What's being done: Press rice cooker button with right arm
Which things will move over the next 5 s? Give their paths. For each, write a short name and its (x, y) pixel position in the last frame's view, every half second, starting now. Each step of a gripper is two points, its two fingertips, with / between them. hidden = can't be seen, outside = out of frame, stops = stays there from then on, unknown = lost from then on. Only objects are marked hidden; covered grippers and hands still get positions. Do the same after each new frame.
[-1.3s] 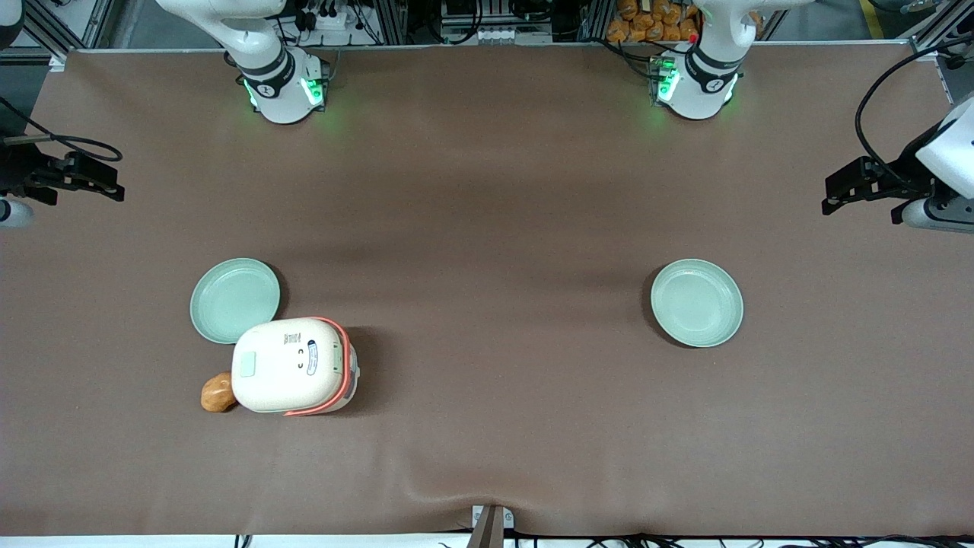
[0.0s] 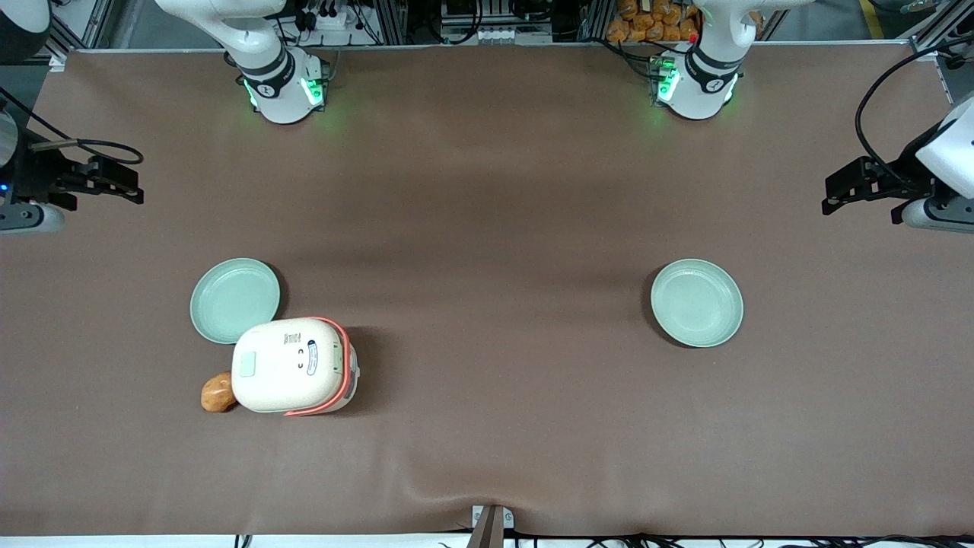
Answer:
gripper: (81, 206)/(142, 199) (115, 225)/(173, 216) (151, 278)/(207, 267) (180, 321)/(225, 311) (220, 345)/(231, 343) (238, 367)/(238, 367) (244, 368)/(244, 368) (247, 368)/(248, 368) (248, 368)/(249, 368) (226, 365)/(250, 359) (177, 323)/(232, 310)

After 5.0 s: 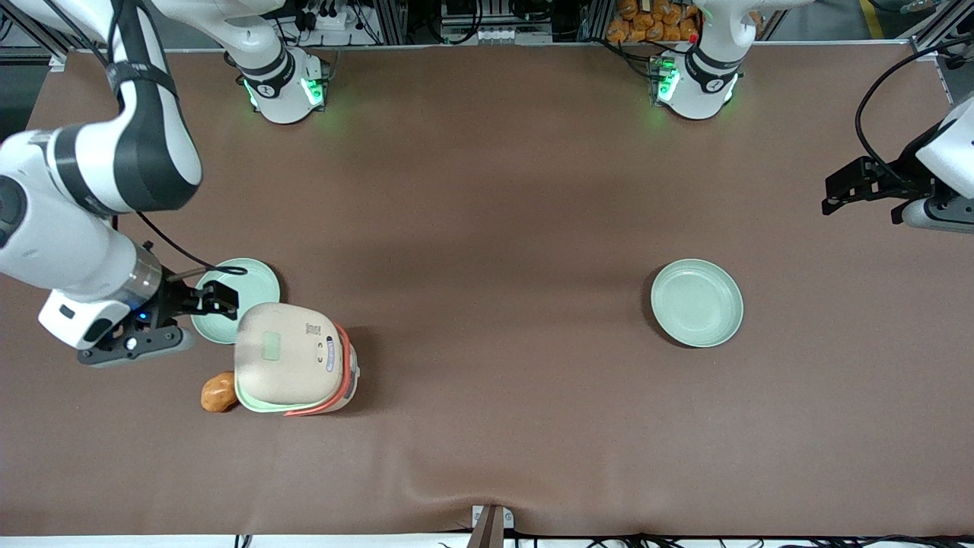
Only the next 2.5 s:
gripper: (179, 327)/(234, 314) (133, 274)/(189, 264) (86, 211)/(143, 205) (64, 200)/(121, 198) (53, 199)/(111, 198) (55, 199)/(112, 197)

